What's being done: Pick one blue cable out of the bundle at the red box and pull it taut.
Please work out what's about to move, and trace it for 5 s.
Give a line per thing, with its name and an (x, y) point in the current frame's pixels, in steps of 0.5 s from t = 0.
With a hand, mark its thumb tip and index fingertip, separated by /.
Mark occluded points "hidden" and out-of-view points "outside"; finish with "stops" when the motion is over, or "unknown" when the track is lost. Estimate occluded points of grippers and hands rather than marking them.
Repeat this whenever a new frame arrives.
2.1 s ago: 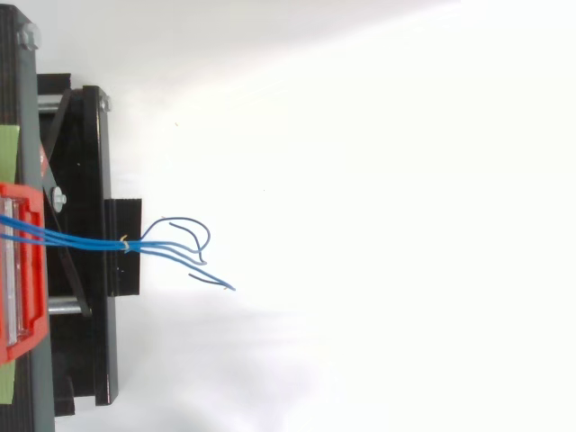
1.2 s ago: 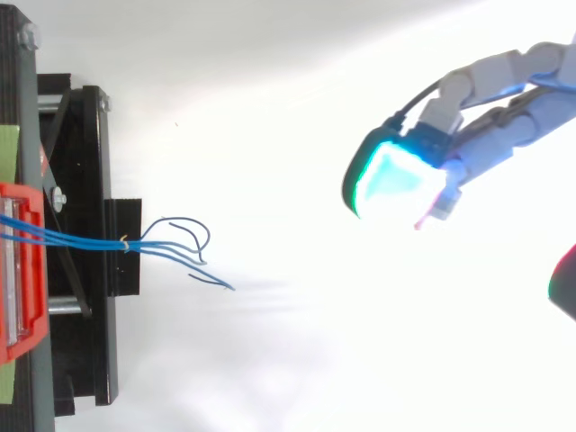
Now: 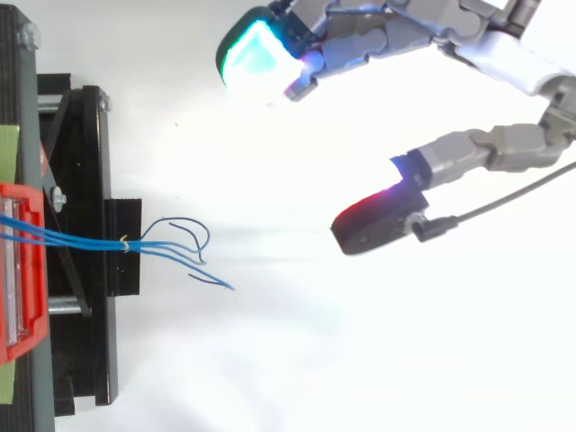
blue cable: (135, 243) (135, 243) (135, 243) (135, 243) (135, 243) (135, 247) (134, 253) (133, 259) (133, 261) (135, 257) (138, 259)
blue cable: (128, 248) (128, 248) (128, 248) (128, 248) (128, 248) (127, 252) (126, 258) (125, 264) (124, 266) (126, 260) (128, 262)
blue cable: (124, 245) (124, 245) (124, 245) (124, 245) (124, 245) (124, 248) (123, 254) (122, 260) (121, 263) (124, 258) (127, 260)
robot hand with glowing fingertips: (329, 212)/(245, 99) (282, 225)/(207, 114) (251, 252)/(179, 140) (223, 279)/(152, 169) (187, 275)/(131, 193) (170, 280)/(127, 213) (167, 294)/(135, 231) (164, 308)/(143, 250) (140, 311)/(123, 255) (121, 294)/(108, 258) (109, 309)/(95, 273)

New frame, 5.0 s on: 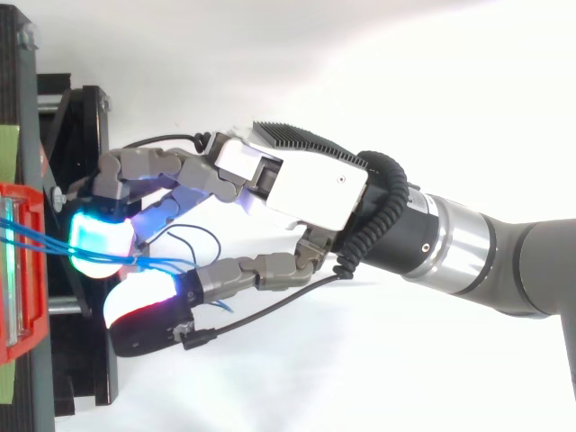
blue cable: (138, 259) (135, 256) (135, 257) (135, 257) (135, 257) (135, 257) (135, 257) (135, 257) (138, 264) (141, 273) (140, 272)
blue cable: (128, 262) (126, 259) (126, 260) (126, 260) (126, 260) (126, 261) (126, 261) (126, 261) (128, 267) (130, 278) (128, 276)
blue cable: (127, 260) (124, 257) (124, 258) (124, 258) (124, 258) (124, 258) (124, 258) (124, 258) (126, 265) (128, 274) (127, 273)
robot hand with glowing fingertips: (109, 309)/(95, 273) (106, 298)/(77, 268) (118, 317)/(95, 294) (148, 314)/(121, 286) (140, 292)/(113, 260) (121, 284)/(94, 246) (124, 288)/(104, 250) (121, 285)/(102, 260) (123, 294)/(104, 283) (127, 298)/(110, 294) (126, 293)/(109, 288)

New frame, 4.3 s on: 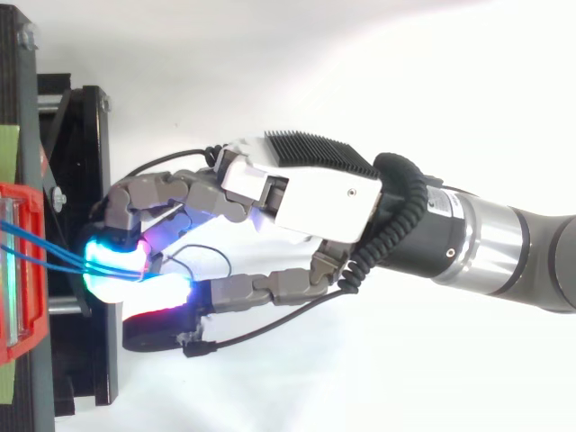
blue cable: (142, 274) (140, 272) (139, 271) (137, 270) (137, 276) (138, 283) (144, 286) (157, 261) (171, 250) (174, 265) (174, 269)
blue cable: (131, 278) (129, 277) (128, 275) (126, 274) (127, 281) (129, 288) (140, 293) (155, 267) (176, 256) (179, 268) (172, 274)
blue cable: (129, 274) (127, 273) (126, 272) (124, 271) (125, 277) (126, 284) (133, 288) (151, 264) (173, 253) (179, 267) (180, 271)
robot hand with glowing fingertips: (127, 300)/(110, 297) (126, 295)/(109, 290) (125, 290)/(109, 284) (124, 285)/(109, 277) (126, 292)/(109, 286) (127, 299)/(110, 295) (134, 303)/(116, 300) (159, 275)/(146, 274) (176, 259)/(165, 263) (191, 277)/(176, 268) (194, 281)/(180, 271)

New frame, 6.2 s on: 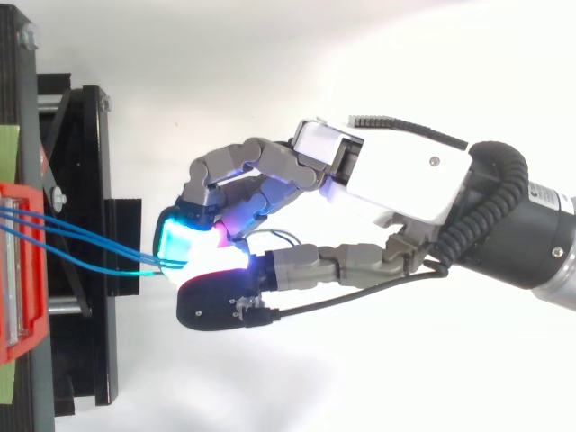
blue cable: (169, 262) (171, 262) (172, 263) (173, 263) (175, 263) (176, 262) (176, 260) (177, 257) (179, 250) (182, 222) (185, 196)
blue cable: (140, 274) (137, 273) (135, 273) (133, 273) (129, 272) stops
blue cable: (173, 266) (175, 269) (177, 272) (178, 275) (151, 304) (130, 311) (128, 305) (126, 307) (124, 309) (122, 310) (120, 319)
robot hand with glowing fingertips: (183, 272)/(178, 273) (186, 274)/(179, 272) (188, 277)/(179, 272) (192, 280)/(179, 272) (197, 304)/(181, 275) (196, 298)/(184, 276) (193, 280)/(187, 274) (193, 273)/(188, 272) (200, 262)/(197, 265) (238, 237)/(236, 242) (286, 213)/(282, 222)

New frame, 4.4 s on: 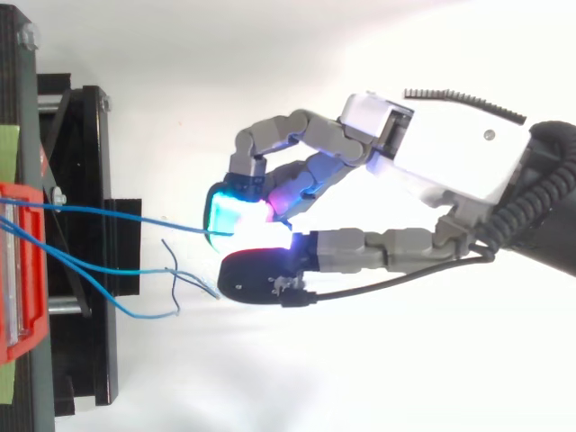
blue cable: (182, 228) (184, 198) (187, 186) stops
blue cable: (122, 308) (119, 320) (126, 311) stops
robot hand with glowing fingertips: (228, 242)/(226, 247) (280, 214)/(277, 222) (311, 211)/(303, 220) stops

